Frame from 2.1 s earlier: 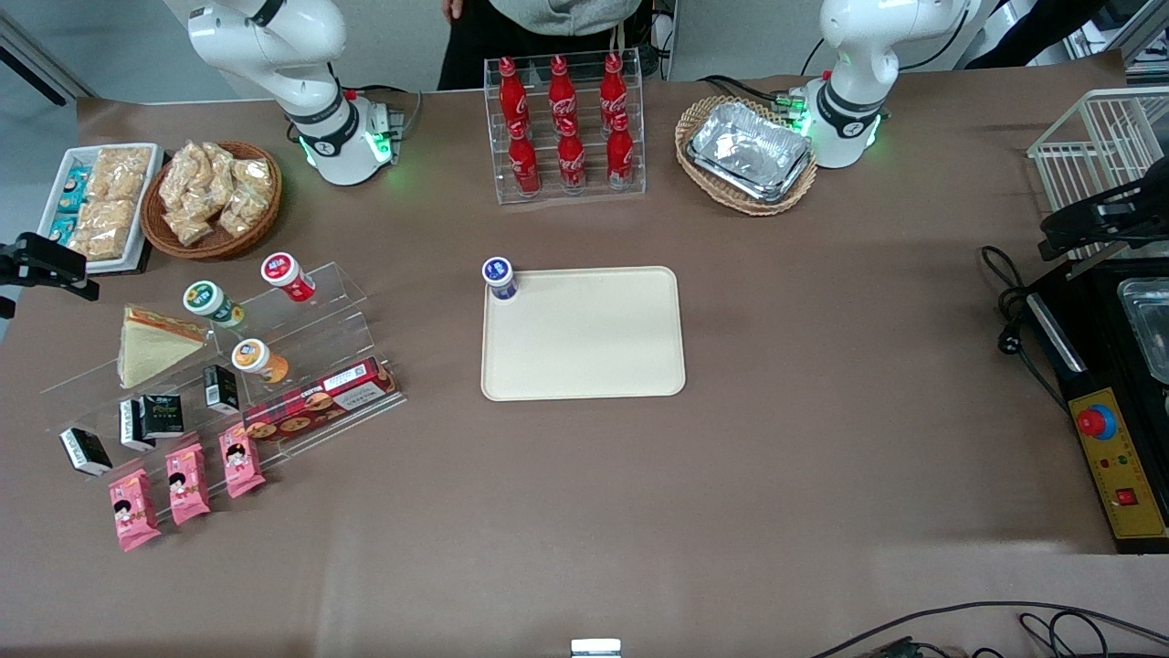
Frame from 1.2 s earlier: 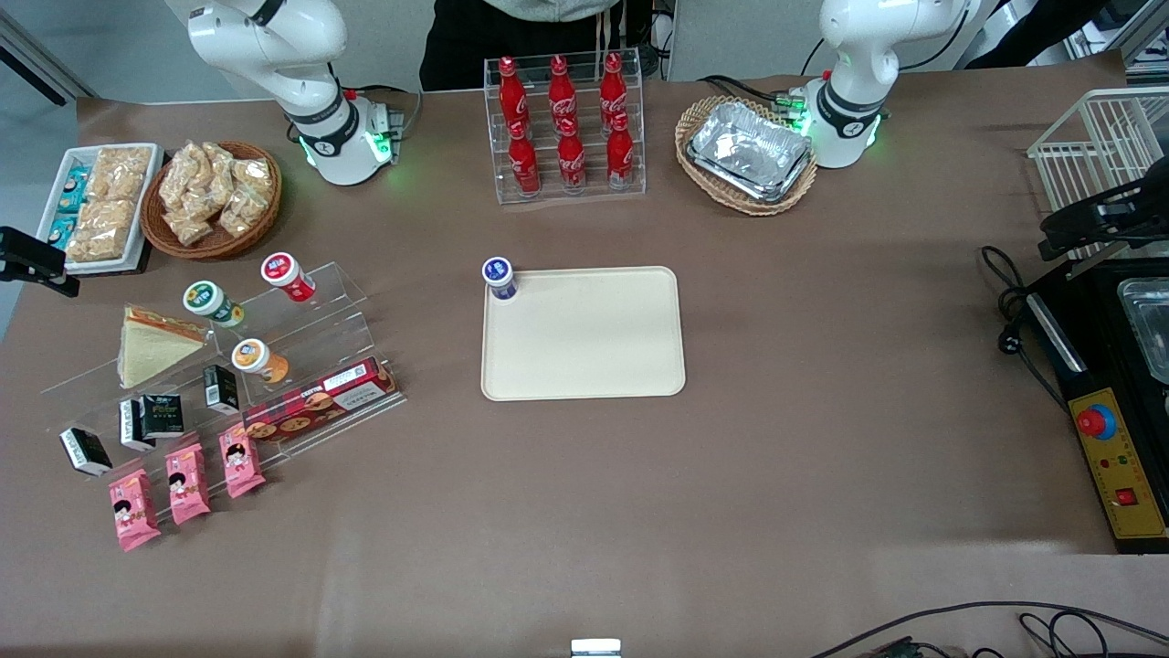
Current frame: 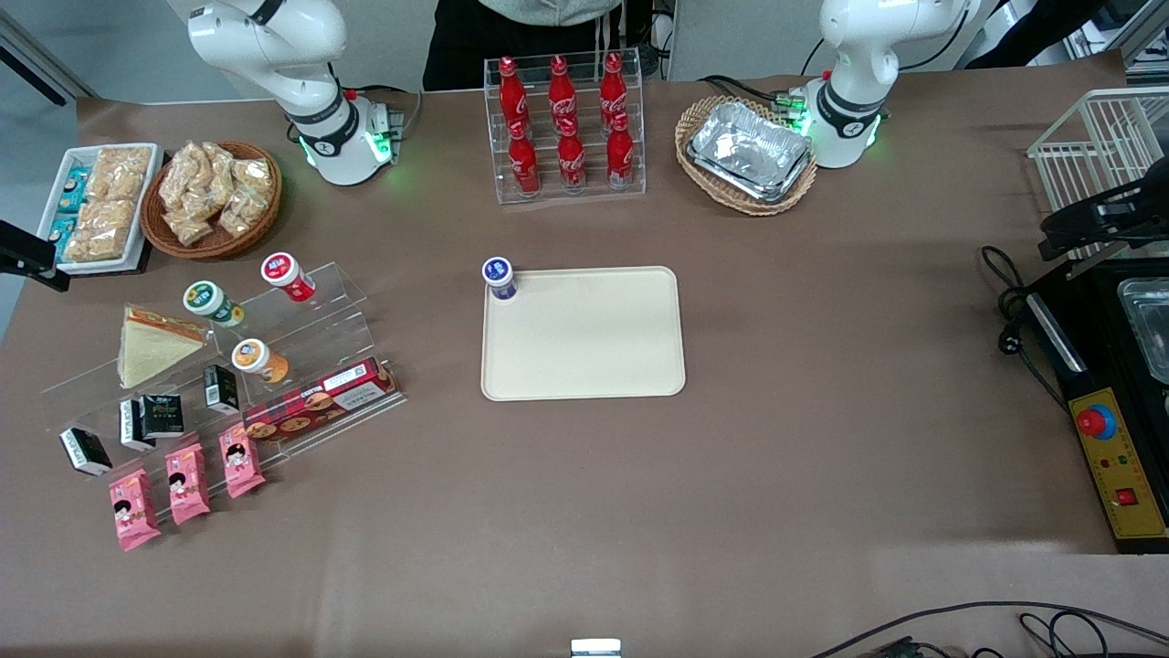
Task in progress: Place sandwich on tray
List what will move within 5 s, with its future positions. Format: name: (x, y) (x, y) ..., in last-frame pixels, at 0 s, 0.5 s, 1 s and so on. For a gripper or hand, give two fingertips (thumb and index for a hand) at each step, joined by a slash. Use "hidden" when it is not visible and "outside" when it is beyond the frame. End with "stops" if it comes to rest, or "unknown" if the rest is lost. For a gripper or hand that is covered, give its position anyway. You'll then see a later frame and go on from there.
gripper: outside/(68, 285) outside/(60, 280) outside/(13, 279) outside/(12, 283) outside/(15, 295) outside/(21, 316) (40, 298)/(65, 341) (84, 306)/(107, 346) (107, 310)/(128, 348) (118, 309)/(139, 346) (129, 310)/(150, 347)

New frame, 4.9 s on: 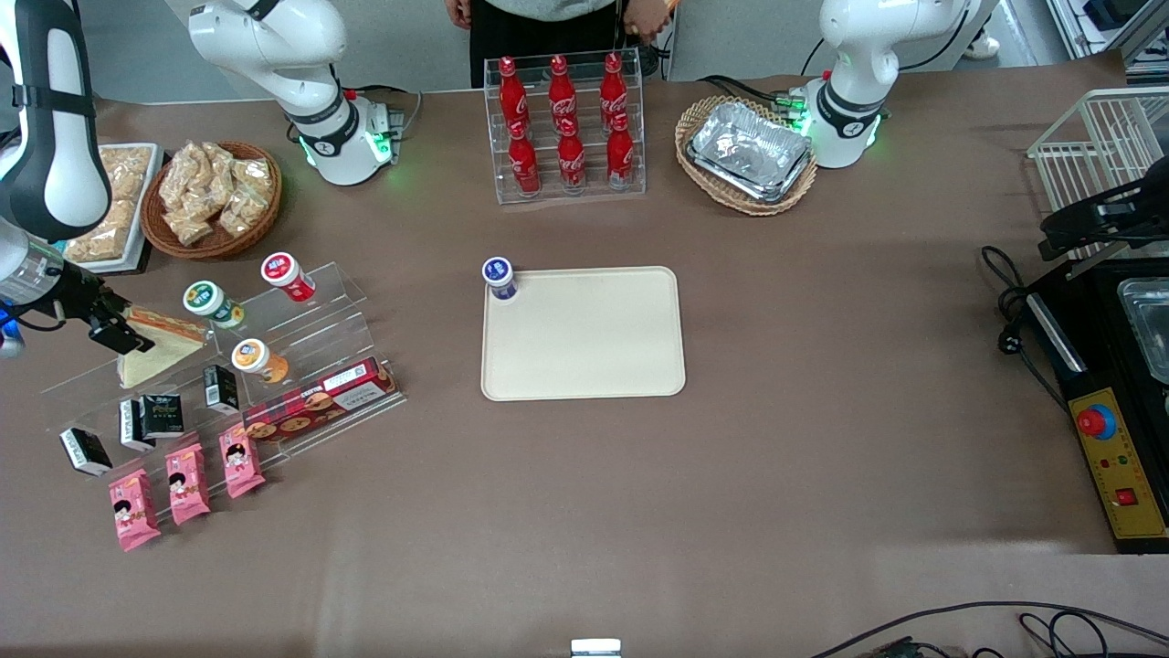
wrapped triangular sandwich: (157, 344) (157, 344) (155, 347) (153, 350) (126, 343) (84, 330) (79, 326) (139, 328) (233, 322) (354, 319) (439, 326)
gripper: (127, 310)/(148, 348) (127, 315)/(147, 352) (135, 324)/(151, 351) (142, 333)/(150, 346) (111, 338)/(120, 350) (62, 321)/(74, 332) (51, 302)/(61, 306) (113, 309)/(125, 307) (211, 302)/(222, 295) (322, 300)/(331, 291) (430, 323)/(435, 313)

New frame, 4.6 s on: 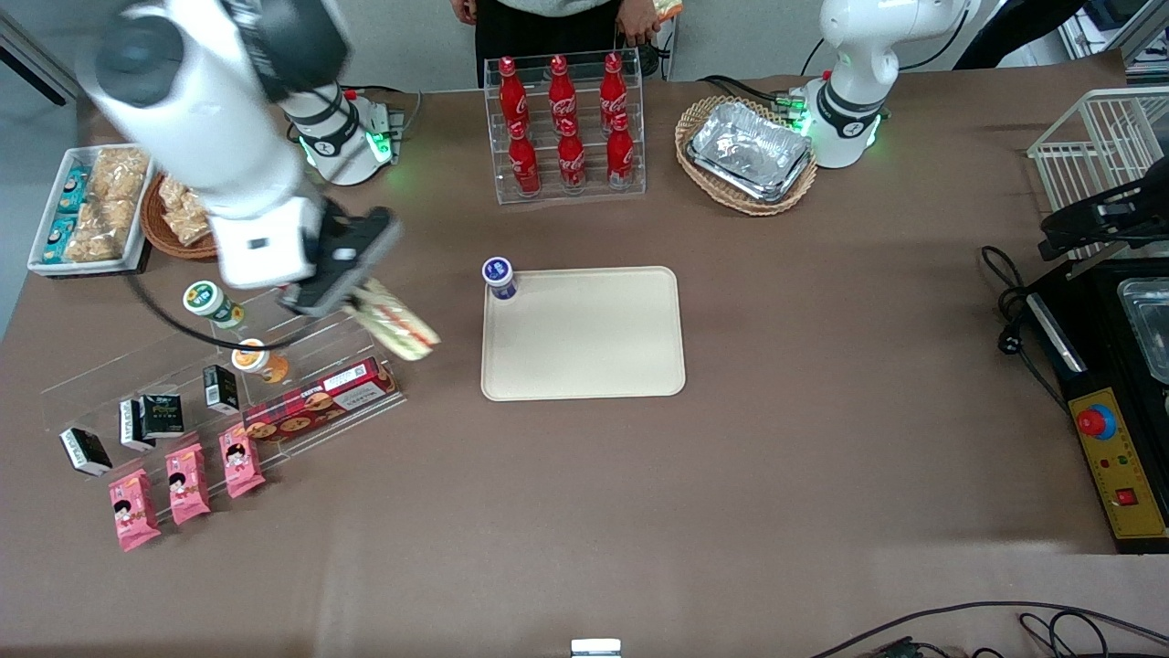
wrapped triangular sandwich: (391, 320) (457, 329) (524, 337) (587, 345) (594, 348) (583, 362) stops
hand on the left: (475, 16)/(471, 24) outside outside outside outside outside outside outside (492, 34)/(486, 48) (505, 31)/(499, 44) (487, 32)/(482, 45)
hand on the right: (617, 24)/(628, 37) (616, 25)/(627, 38) (615, 26)/(626, 39) (613, 27)/(624, 40) (610, 27)/(621, 39) (606, 19)/(617, 32) (575, 9)/(586, 18) outside outside outside outside
gripper: (361, 306)/(369, 297) (453, 326)/(457, 316) (542, 334)/(544, 325) (583, 341)/(582, 334) (592, 346)/(591, 339) (579, 362)/(578, 356) (578, 365)/(577, 355) (579, 376)/(576, 346) (535, 396)/(541, 350) (418, 393)/(443, 340) (284, 380)/(328, 326)

